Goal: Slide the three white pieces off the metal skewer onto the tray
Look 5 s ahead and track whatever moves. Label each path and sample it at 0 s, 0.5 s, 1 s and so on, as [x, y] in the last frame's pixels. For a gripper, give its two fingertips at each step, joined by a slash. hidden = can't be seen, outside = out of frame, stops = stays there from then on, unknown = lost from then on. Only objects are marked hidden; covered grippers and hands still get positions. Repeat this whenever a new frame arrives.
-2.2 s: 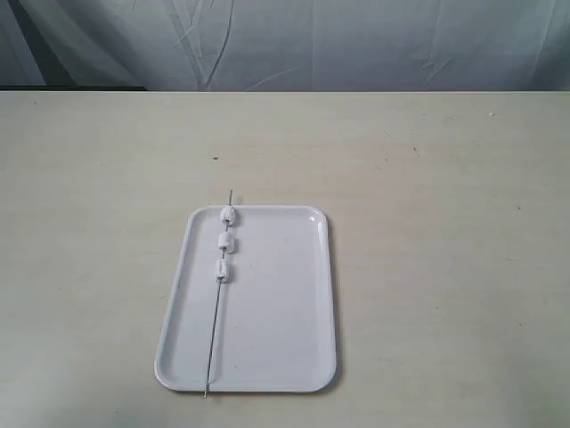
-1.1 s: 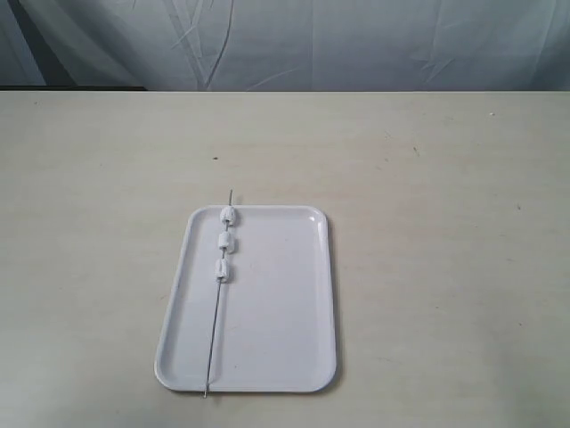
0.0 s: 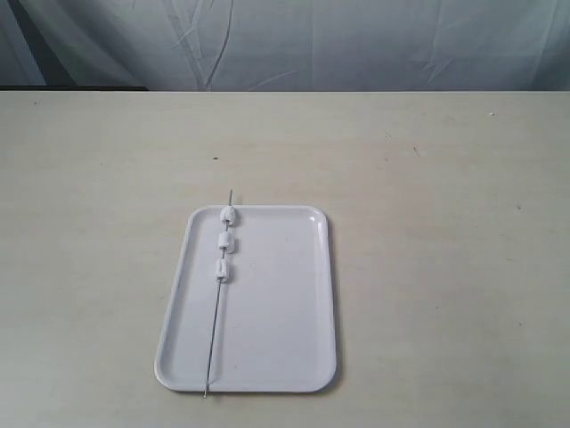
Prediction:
white marshmallow piece: [228, 215] [228, 215] [228, 215] [228, 215] hidden hidden [183, 219] [182, 224] [203, 221] [197, 214] [189, 210]
white marshmallow piece: [226, 242] [226, 242] [226, 242] [226, 242] [226, 242] [214, 241] [188, 237] [192, 244] [216, 244] [208, 237] [198, 234]
white marshmallow piece: [223, 270] [223, 270] hidden hidden hidden [212, 267] [193, 264] [203, 274] [230, 280] [223, 274] [213, 271]
thin metal skewer: [218, 293] [218, 293] [218, 293] [218, 293] [218, 293] [209, 293] [199, 291] [216, 301] [241, 305] [233, 299] [223, 295]
robot's left gripper: outside [89, 230]/[89, 230] [116, 305]/[116, 305] [133, 310]/[133, 310] [129, 299]/[151, 293] [129, 299]/[150, 294] [129, 299]/[150, 294] [154, 269]/[172, 255] [186, 240]/[200, 218] [186, 229]/[200, 208] [192, 221]/[201, 206]
robot's right gripper: outside [303, 169]/[303, 169] [214, 308]/[246, 305] [190, 331]/[221, 331] [190, 336]/[222, 337] [195, 347]/[203, 347] [199, 340]/[201, 340] [231, 363]/[233, 363] [272, 378]/[274, 378] [264, 381]/[266, 381] [250, 383]/[251, 383]

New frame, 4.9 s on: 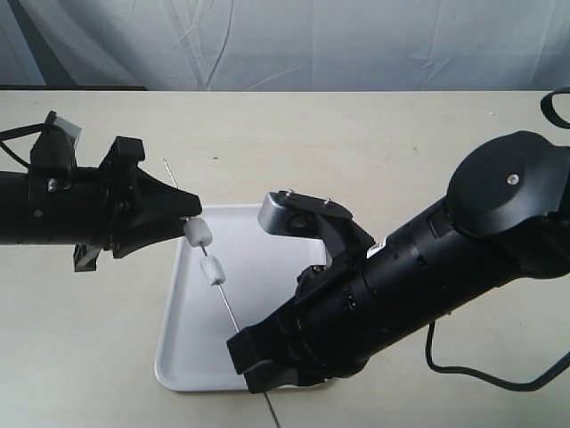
white marshmallow piece: [189, 210] hidden hidden hidden hidden [224, 314] stops
white marshmallow piece: [198, 233] [199, 237] [216, 282] [252, 342] [269, 283] [278, 262] [288, 233] [270, 243] [258, 254] [242, 249] [205, 215]
white marshmallow piece: [213, 270] [216, 275] [236, 321] [277, 383] [288, 324] [294, 302] [298, 272] [278, 281] [266, 294] [253, 296] [230, 311]
thin metal skewer: [223, 295] [224, 297] [239, 327] [265, 361] [289, 326] [296, 309] [305, 293] [284, 303] [271, 312] [259, 312] [233, 319]
robot's left gripper: [191, 224]/[203, 203] [195, 216]/[198, 210] [186, 224]/[190, 219] [155, 204]/[159, 199] [187, 294]/[191, 291] [214, 293]/[227, 275] [245, 269]/[253, 248] [256, 267]/[264, 247] [257, 261]/[265, 242] [260, 256]/[263, 249] [215, 214]/[216, 208]
robot's right gripper: [249, 382]/[251, 382] [259, 390]/[261, 390] outside outside outside outside/[332, 426] [318, 384]/[320, 384] [299, 397]/[300, 396] [294, 414]/[296, 413] [284, 425]/[285, 425] outside

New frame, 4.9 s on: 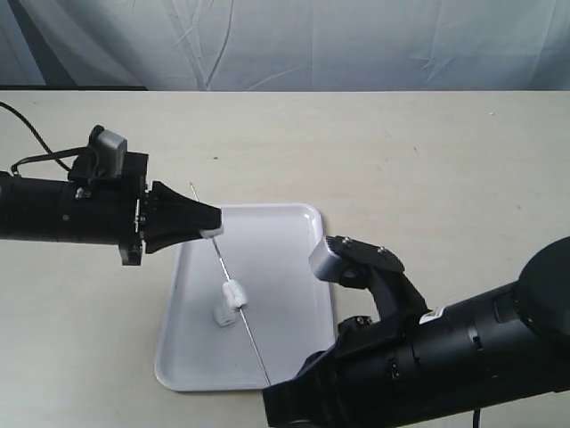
white marshmallow piece: [210, 226] [184, 172] [178, 215] [198, 249] [224, 275] [229, 280] stops
white marshmallow piece: [234, 294] [214, 380] [222, 333] [253, 285] [288, 244] [289, 249] [276, 256] [279, 262] [282, 281] [275, 271] [272, 277]
thin metal skewer: [240, 309] [203, 358] [219, 327] [253, 295] [289, 266] [290, 272] [277, 273] [280, 272] [283, 271] [275, 256] [272, 261]
robot's left gripper: [220, 223]/[222, 217] [200, 175]/[202, 170] [177, 196]/[180, 192] [221, 283]/[235, 276] [252, 267]/[265, 248] [269, 250]/[280, 229] [287, 259]/[298, 239] [288, 252]/[298, 236] [281, 268]/[295, 249] [277, 277]/[292, 260] [280, 278]/[283, 274]
robot's right gripper: [275, 425]/[276, 425] outside outside [262, 401]/[264, 400] [293, 328]/[294, 328] [291, 353]/[292, 353] [274, 352]/[276, 352] [278, 356]/[280, 356] [281, 353]/[283, 353] [273, 340]/[275, 340] [274, 339]/[275, 339]

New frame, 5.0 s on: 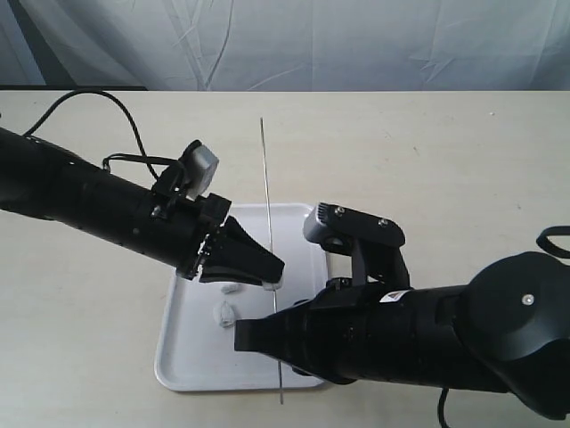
white marshmallow piece: [272, 277] [258, 250] [223, 209] [156, 144] [168, 169] [187, 199] [220, 202] [230, 199] [230, 199] [232, 199] [236, 200]
thin metal skewer: [272, 261] [262, 278] [237, 295] [198, 204] [204, 244] [210, 291] [237, 290] [247, 288] [247, 288] [249, 288] [253, 288]
robot's left gripper: [280, 278]/[283, 274] [274, 251]/[276, 248] [229, 204]/[231, 200] [156, 138]/[157, 134] [173, 159]/[174, 155] [199, 202]/[201, 198] [227, 199]/[228, 195] [237, 197]/[238, 193] [237, 196]/[238, 193] [238, 193]/[239, 189] [240, 196]/[242, 193]
robot's right gripper: [274, 339]/[275, 339] [266, 362]/[268, 362] outside outside [262, 385]/[269, 381] [238, 347]/[279, 332] [241, 365]/[281, 351] [259, 369]/[260, 368] [247, 375]/[269, 368] [256, 373]/[263, 371] [255, 392]/[256, 392]

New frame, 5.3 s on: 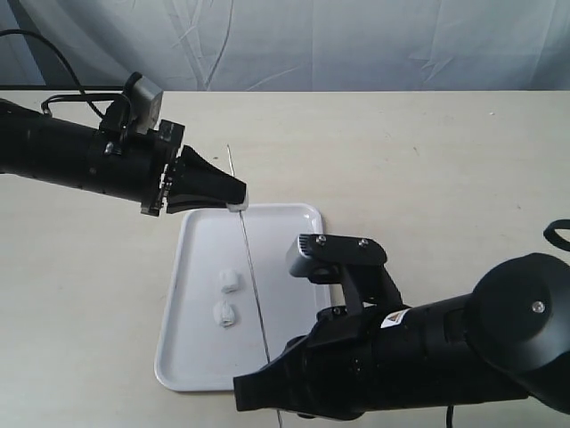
white marshmallow piece: [238, 201] [227, 212] [219, 221] [224, 212] [230, 206] [234, 198] [237, 188] [224, 161] [215, 144] hidden hidden
thin metal skewer: [255, 288] [245, 296] [237, 302] [242, 295] [248, 292] [251, 289] [254, 285] [246, 292] [234, 319] [248, 308] [270, 285]
robot's left gripper: [242, 194]/[244, 192] [242, 196]/[244, 193] [239, 179]/[244, 172] [231, 193]/[240, 179] [228, 205]/[237, 192] [239, 214]/[245, 207] [244, 203]/[247, 199] [230, 173]/[232, 167] [226, 153]/[228, 147] [195, 222]/[200, 219] [228, 310]/[239, 307]
robot's right gripper: [266, 395]/[267, 394] [261, 393]/[263, 393] [255, 415]/[257, 415] [258, 403]/[259, 403] [260, 389]/[262, 388] [262, 382]/[263, 382] [262, 381]/[264, 380] [260, 395]/[261, 395] outside outside [289, 330]/[290, 330]

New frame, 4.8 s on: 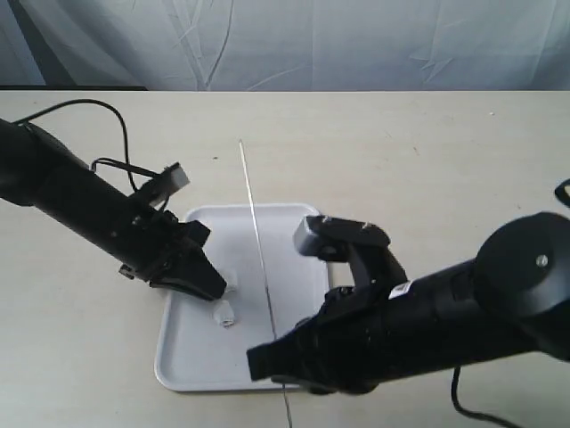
thin metal skewer: [266, 285] [276, 285] [281, 313] [289, 335] stops
robot's left gripper: [221, 295]/[227, 293] [231, 307]/[250, 299] [241, 260]/[254, 245] [204, 203]/[214, 196] [49, 106]/[68, 151] outside outside [2, 274]/[32, 280] [3, 275]/[33, 281] [3, 276]/[33, 282] outside/[3, 263]
robot's right gripper: [274, 370]/[276, 370] [281, 348]/[282, 348] [277, 364]/[297, 363] [277, 292]/[304, 286] [388, 114]/[419, 106] [532, 217]/[552, 202] [474, 325]/[497, 302] [453, 384]/[472, 361] outside/[462, 410] [502, 321]/[524, 319] [555, 300]/outside

